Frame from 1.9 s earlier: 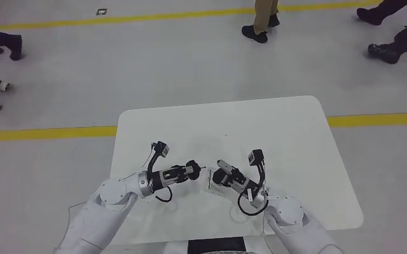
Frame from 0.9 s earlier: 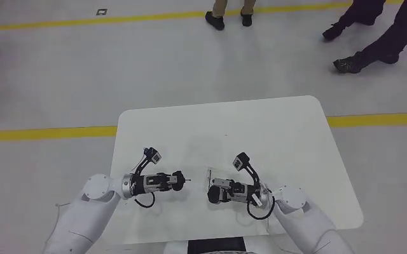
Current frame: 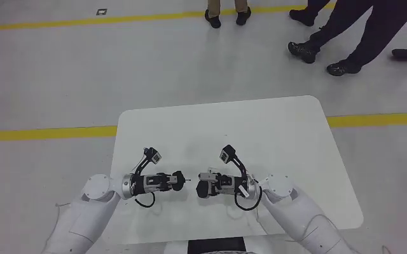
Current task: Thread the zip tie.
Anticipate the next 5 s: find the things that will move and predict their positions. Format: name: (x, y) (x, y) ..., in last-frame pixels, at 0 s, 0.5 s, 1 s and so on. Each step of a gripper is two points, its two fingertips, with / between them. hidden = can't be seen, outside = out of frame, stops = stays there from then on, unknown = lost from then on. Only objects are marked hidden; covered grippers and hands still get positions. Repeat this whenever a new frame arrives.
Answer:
robot's right gripper: (201, 175)/(198, 190) (196, 174)/(196, 189) (190, 176)/(190, 183) (190, 180)/(190, 181) stops

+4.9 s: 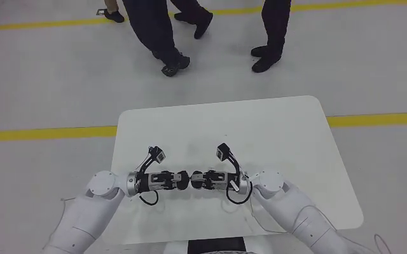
black zip tie: (179, 178) (179, 178) (179, 178) (179, 178) (179, 177) (177, 177) (160, 168) stops
robot's left gripper: (189, 179)/(188, 177) (189, 178)/(189, 177) (189, 178)/(189, 177) (189, 178)/(189, 177) (188, 176)/(188, 176) (188, 175)/(188, 175) (170, 165)/(170, 165) stops
robot's right gripper: (190, 178)/(190, 178) (190, 178)/(190, 178) (190, 179)/(190, 179) (189, 180)/(189, 180) (192, 175)/(192, 178) (205, 167)/(205, 181) (205, 167)/(205, 181) (199, 166)/(214, 178) (196, 170)/(214, 185) (197, 170)/(216, 185) (197, 172)/(217, 185)

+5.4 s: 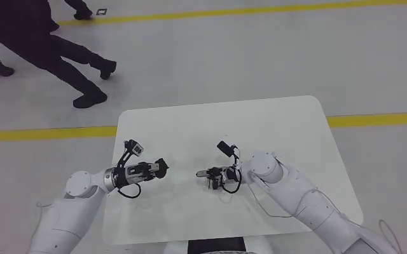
robot's right gripper: (196, 173)/(215, 184) (201, 176)/(213, 183) (204, 177)/(212, 182) (207, 179)/(212, 182) (204, 178)/(212, 181) (202, 177)/(209, 180) (198, 178)/(213, 183) (191, 181)/(216, 182) (192, 187)/(219, 182) (189, 188)/(217, 182) (189, 181)/(216, 178)

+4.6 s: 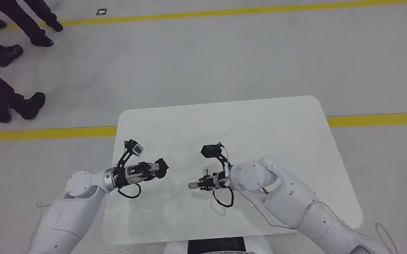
black zip tie: (207, 180) (207, 180) (207, 180) (207, 180) (207, 179) (207, 179) (206, 178) (205, 178) (204, 178) (200, 175) (196, 169)
robot's right gripper: (188, 186)/(216, 181) (189, 181)/(216, 178) (190, 181)/(216, 178) (199, 180)/(212, 179) (203, 179)/(212, 178) (205, 177)/(212, 177) (205, 177)/(211, 177) (205, 178)/(207, 178) (206, 179)/(206, 179) (200, 175)/(200, 175) (196, 171)/(197, 171)

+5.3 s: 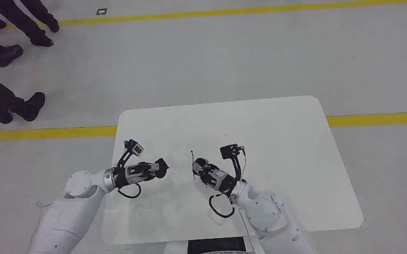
black zip tie: (157, 169) (157, 169) (167, 167) (173, 166) stops
black zip tie: (193, 165) (188, 156) (187, 154) stops
robot's left gripper: (167, 166)/(167, 166) (167, 166)/(167, 166) (175, 164)/(175, 164) (182, 162)/(182, 162) stops
robot's right gripper: (193, 164)/(193, 164) (188, 155)/(188, 155) (187, 153)/(187, 153) (187, 150)/(187, 150) stops

